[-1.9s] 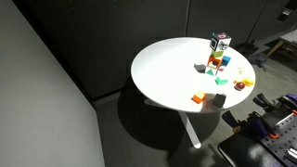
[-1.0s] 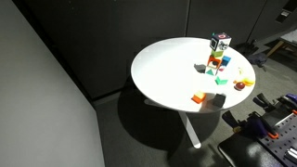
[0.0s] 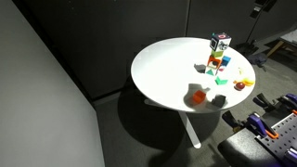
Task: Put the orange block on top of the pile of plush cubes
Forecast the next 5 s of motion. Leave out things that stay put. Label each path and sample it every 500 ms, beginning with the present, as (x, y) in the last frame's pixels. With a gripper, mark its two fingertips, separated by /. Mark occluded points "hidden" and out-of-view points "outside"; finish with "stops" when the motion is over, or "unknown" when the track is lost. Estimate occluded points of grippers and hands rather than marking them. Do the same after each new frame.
black robot gripper: (253, 17)/(266, 11) (238, 26)/(250, 21) (228, 39)/(240, 33) (219, 52)/(229, 45) (217, 57)/(227, 51) (217, 58)/(226, 51) (215, 63)/(224, 55) (210, 71)/(220, 64) (205, 80)/(214, 73) (202, 87)/(211, 80) (199, 95)/(207, 88)

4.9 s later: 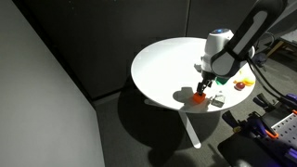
orange block: (199, 97) (199, 97) (200, 97) (201, 91) (203, 86) (206, 79) (208, 70) (211, 56) (215, 44) (219, 36) (225, 31)
black robot gripper: (200, 95)/(208, 87) (198, 97)/(203, 92) (199, 97)/(203, 93) (201, 91)/(205, 87) (202, 86)/(207, 81) (205, 79)/(209, 74) (207, 69)/(212, 65) (210, 55)/(215, 51) (213, 42)/(220, 38) (217, 33)/(225, 30) (223, 29)/(232, 26)

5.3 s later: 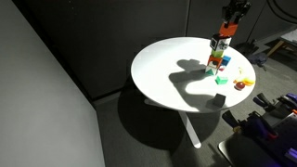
black robot gripper: (226, 26)/(235, 24) (223, 28)/(233, 25) (220, 28)/(230, 26) (219, 28)/(229, 26) (220, 28)/(230, 26) (221, 29)/(231, 26) (221, 30)/(231, 27) (220, 29)/(233, 26) (219, 27)/(234, 25) (219, 25)/(235, 23) (220, 24)/(236, 21)

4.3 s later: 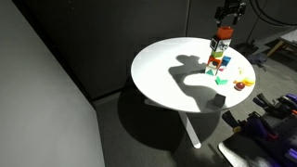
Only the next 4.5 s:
black robot gripper: (219, 26)/(234, 24) (219, 24)/(235, 22) (220, 23)/(236, 21) (223, 23)/(239, 20) (229, 23)/(247, 20) (237, 22)/(255, 18) (241, 19)/(260, 15) stops

